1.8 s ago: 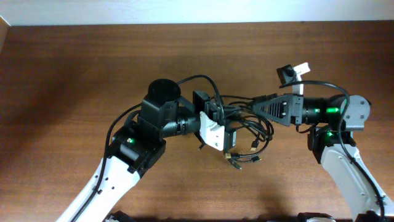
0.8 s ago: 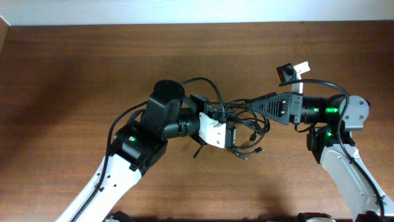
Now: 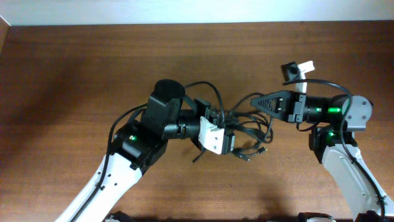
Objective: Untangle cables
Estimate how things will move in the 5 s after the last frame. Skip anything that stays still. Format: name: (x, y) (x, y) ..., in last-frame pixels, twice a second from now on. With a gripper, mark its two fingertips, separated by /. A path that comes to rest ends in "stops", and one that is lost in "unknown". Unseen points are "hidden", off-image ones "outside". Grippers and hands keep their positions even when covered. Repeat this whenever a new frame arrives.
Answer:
tangled black cable bundle: (245, 128) (254, 146) (256, 156) (252, 146) (243, 113) (243, 102) (232, 123) (216, 141) stops
robot's left gripper: (237, 123)/(237, 124) (244, 147)/(244, 148) (247, 160)/(247, 161) (242, 123)/(242, 124) (229, 93)/(230, 94) (236, 90)/(236, 91) (222, 82)/(240, 98) (203, 110)/(219, 128) (221, 140)/(230, 164) (225, 144)/(233, 168) (228, 148)/(233, 162)
robot's right gripper: (253, 101)/(253, 101) (269, 98)/(269, 98) (278, 88)/(277, 83) (277, 93)/(274, 86) stops

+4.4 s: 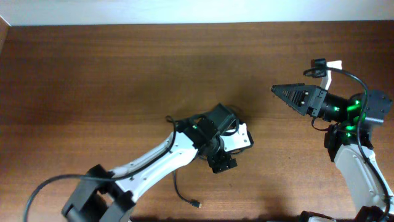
tangled black cable bundle: (217, 141) (218, 141) (219, 141) (220, 142) (220, 107) (220, 100) (220, 101) (220, 100) (219, 99) (218, 98) (225, 106)
robot's left gripper: (224, 142)/(232, 167) (229, 148)/(233, 162) (229, 154)/(231, 162) (233, 155)/(233, 155) (221, 107)/(221, 107) (229, 90)/(229, 90) (231, 93)/(231, 93) (243, 98)/(243, 98) (223, 84)/(223, 84) (163, 66)/(163, 66) (115, 60)/(115, 60)
robot's right gripper: (276, 91)/(273, 89) (276, 91)/(273, 89) (276, 91)/(273, 89) (276, 91)/(273, 89) (277, 88)/(273, 88) (250, 80)/(250, 91) (239, 83)/(244, 96) (240, 86)/(246, 99) (246, 93)/(246, 93) (278, 94)/(278, 94) (300, 91)/(300, 91)

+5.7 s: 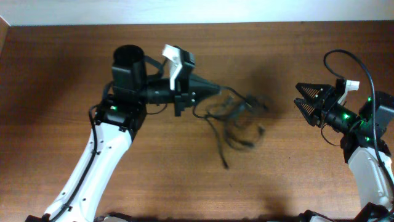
tangled black cable bundle: (235, 118) (243, 144) (240, 151) (240, 151) (238, 141) (234, 124) (230, 116) (227, 119) (230, 116) stops
robot's left gripper: (218, 89)/(218, 89) (186, 86)/(210, 99) (215, 96)/(226, 123) (226, 126)/(236, 156) (237, 144)/(237, 144) (224, 108)/(224, 108) (229, 104)/(229, 104) (228, 109)/(228, 109) (231, 104)/(231, 104) (245, 107)/(245, 107) (225, 108)/(225, 108)
robot's right gripper: (297, 86)/(295, 100) (297, 86)/(295, 100) (297, 86)/(295, 100) (297, 86)/(295, 100) (297, 89)/(296, 97) (280, 94)/(280, 102) (252, 100)/(254, 112) (252, 102)/(253, 114) (243, 103)/(246, 118) (235, 105)/(243, 121) (252, 101)/(261, 120)

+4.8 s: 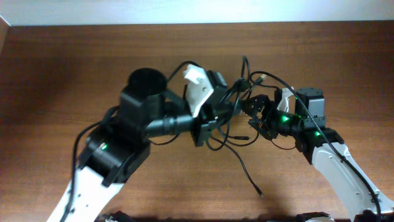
tangled black cable bundle: (235, 113) (223, 116) (223, 118) (227, 121) (247, 130) (249, 129) (239, 115) (235, 115) (231, 118) (227, 117) (223, 115)
robot's left gripper: (239, 108)/(239, 108) (223, 108)/(223, 108) (227, 105)/(227, 105) (231, 107)/(231, 107) (255, 120)/(255, 120) (263, 117)/(263, 117) (230, 96)/(230, 96) (228, 95)/(228, 95) (228, 105)/(228, 105) (231, 106)/(231, 106) (229, 97)/(229, 97)
robot's right gripper: (240, 104)/(250, 121) (261, 95)/(266, 114) (260, 87)/(261, 92) (260, 92)/(260, 90) (260, 90)/(261, 87) (259, 90)/(262, 95) (258, 89)/(262, 95) (257, 90)/(262, 99) (261, 83)/(266, 78) (265, 84)/(263, 79) (265, 84)/(259, 89)

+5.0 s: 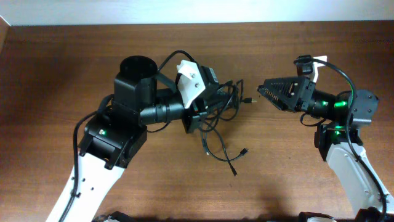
tangled black cable bundle: (223, 115) (226, 110) (230, 100) (230, 102) (236, 99) (235, 99) (243, 103) (247, 109) (250, 106) (262, 102) (265, 105)
robot's left gripper: (229, 97)/(229, 97) (231, 91)/(231, 91) (232, 76)/(232, 76) (239, 82)/(239, 82) (245, 75)/(245, 75) (240, 75)/(240, 75) (255, 77)/(255, 77) (262, 79)/(262, 79) (264, 81)/(264, 81) (226, 76)/(247, 88) (219, 80)/(248, 96)
robot's right gripper: (265, 84)/(259, 89) (261, 87)/(255, 92) (260, 89)/(254, 94) (263, 79)/(255, 93) (267, 68)/(254, 93) (260, 97)/(260, 79) (261, 98)/(263, 81) (262, 88)/(263, 85) (262, 87)/(263, 87) (280, 82)/(280, 81) (280, 82)/(280, 82)

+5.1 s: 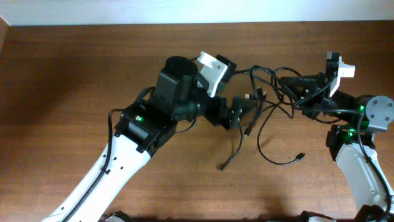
tangled black cable bundle: (265, 106) (264, 102) (260, 100) (262, 98) (263, 97) (263, 97) (263, 97) (262, 89) (260, 82) (255, 83) (254, 84)
robot's left gripper: (228, 87)/(254, 106) (229, 94)/(251, 112) (231, 98)/(259, 103) (227, 97)/(255, 101) (222, 99)/(251, 103) (214, 106)/(244, 108) (212, 109)/(243, 111) (212, 110)/(242, 112) (212, 114)/(242, 108) (230, 102)/(256, 89) (240, 87)/(263, 70)
robot's right gripper: (281, 81)/(281, 81) (282, 78)/(282, 78) (285, 74)/(285, 74) (278, 79)/(287, 80) (276, 64)/(298, 56) (261, 74)/(276, 64) (263, 71)/(273, 64) (270, 71)/(270, 71) (270, 45)/(270, 45) (261, 54)/(261, 54) (253, 51)/(253, 51)

